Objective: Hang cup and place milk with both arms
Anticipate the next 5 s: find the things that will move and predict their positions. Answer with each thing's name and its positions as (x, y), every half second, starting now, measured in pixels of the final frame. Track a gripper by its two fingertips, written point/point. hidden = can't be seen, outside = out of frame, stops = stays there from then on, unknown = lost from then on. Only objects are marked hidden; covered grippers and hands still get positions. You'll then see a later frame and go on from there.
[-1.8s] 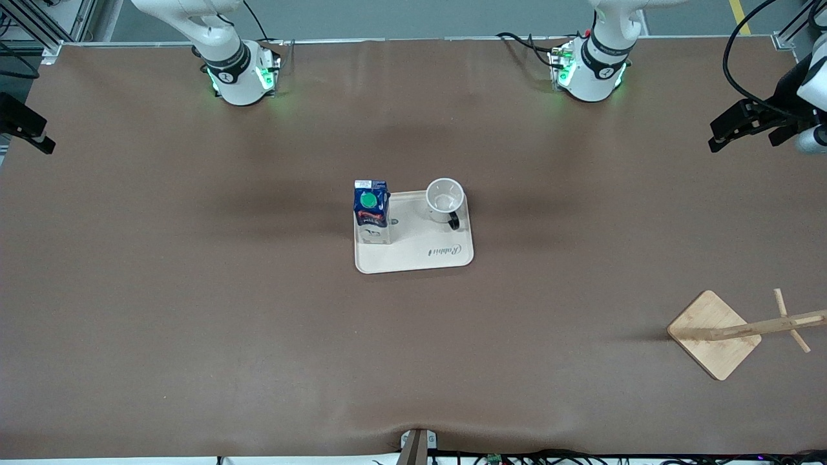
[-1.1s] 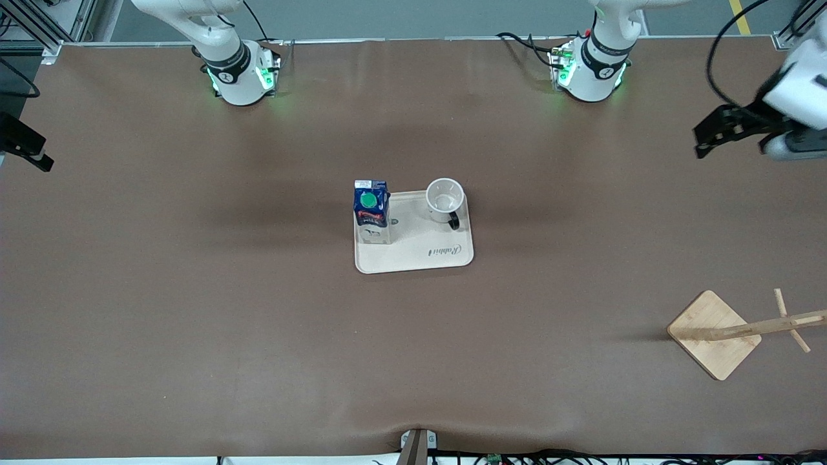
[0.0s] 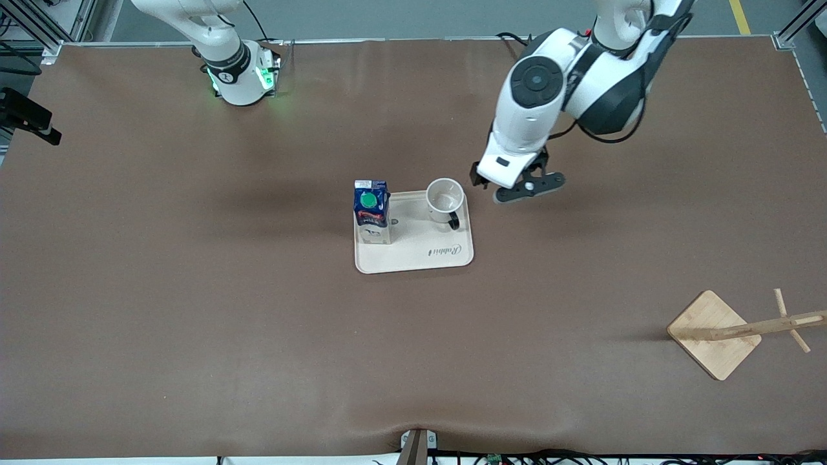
white smiley mug: (446, 203) (446, 203) (446, 203) (443, 209) (461, 223) (546, 245) (647, 264) (733, 282) (757, 288) (768, 293) (769, 296)
robot's left gripper: (485, 184)/(523, 173) (451, 187)/(479, 178) (446, 192)/(466, 183) (452, 191)/(454, 190) (470, 216)/(472, 214) (555, 230)/(557, 228) (668, 252)/(671, 250) (746, 265)/(748, 263) (772, 270)/(774, 268) (777, 275)/(779, 273) (774, 278)/(775, 276)
robot's right gripper: (0, 140)/(58, 140) outside/(58, 147) outside/(58, 169) (20, 161)/(76, 160) (49, 164)/(104, 159) (74, 206)/(126, 202) (102, 213)/(150, 208) (148, 199)/(189, 193) (248, 191)/(288, 191) (320, 199)/(359, 198) (350, 200)/(387, 200)

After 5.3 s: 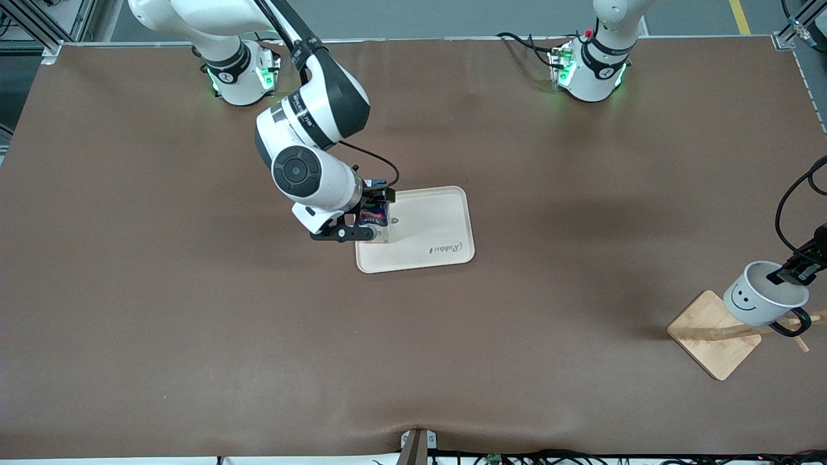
white smiley mug: (766, 297) (783, 340) (778, 332) (776, 326) (775, 320) (778, 332) (777, 329) (774, 318) (773, 319) (777, 330) (777, 329)
blue and white milk carton: (372, 212) (372, 212) (375, 212) (351, 216) (327, 220) (247, 217) (184, 214) (178, 208) (174, 204) (178, 203) (181, 201)
robot's left gripper: (774, 280)/(776, 277) (771, 285)/(785, 269) (755, 266)/(786, 244) (753, 238)/(800, 227) (723, 219)/(781, 213) (724, 164)/(786, 160) (715, 147)/(776, 143) (714, 144)/(775, 140) (713, 143)/(774, 140) stops
robot's right gripper: (348, 200)/(386, 200) (351, 200)/(388, 199) (360, 202)/(394, 202) (365, 203)/(392, 209) (330, 204)/(353, 218) (224, 207)/(248, 218) (156, 207)/(179, 211) (153, 201)/(175, 204) (147, 197)/(168, 200) (152, 196)/(173, 198) (155, 195)/(175, 196)

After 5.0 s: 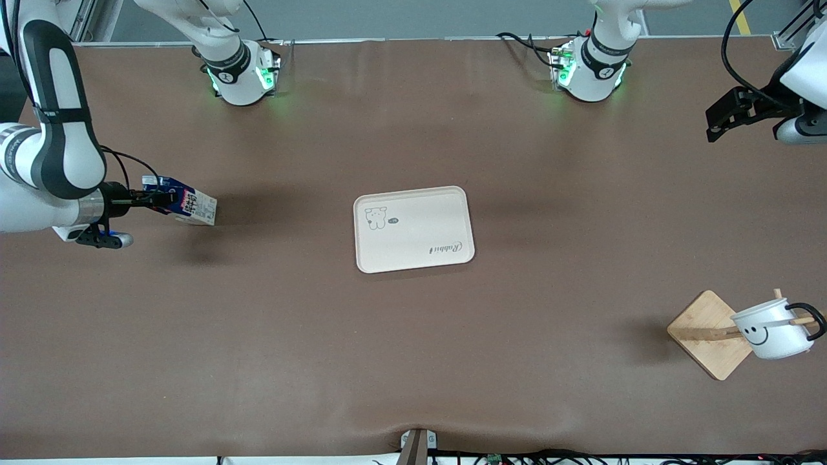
robot's left gripper: (712, 137)/(773, 135) (717, 132)/(779, 129) (727, 129)/(788, 124) (728, 125)/(791, 121) (722, 120)/(784, 117) (703, 115)/(765, 115) (698, 114)/(759, 114) (699, 114)/(761, 114) (699, 115)/(761, 114) (697, 118)/(758, 118) (699, 124)/(759, 124)
robot's right gripper: (155, 195)/(175, 196) (154, 194)/(174, 196) (154, 194)/(174, 196) (152, 194)/(175, 196) (150, 194)/(176, 197) (147, 195)/(176, 198) (146, 196)/(175, 198) (119, 204)/(150, 204) (28, 231)/(74, 228) (36, 205)/(83, 201) (14, 185)/(69, 180)

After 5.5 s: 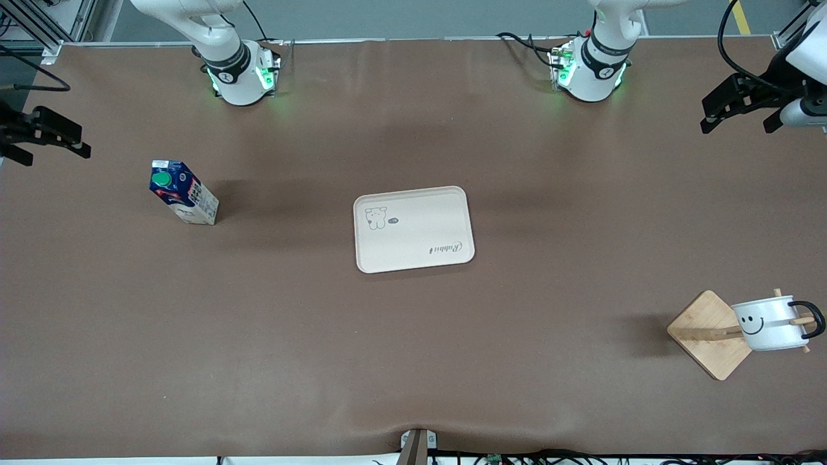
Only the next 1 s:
robot's right gripper: (34, 161)/(88, 154) (14, 148)/(72, 143) (12, 147)/(70, 143)

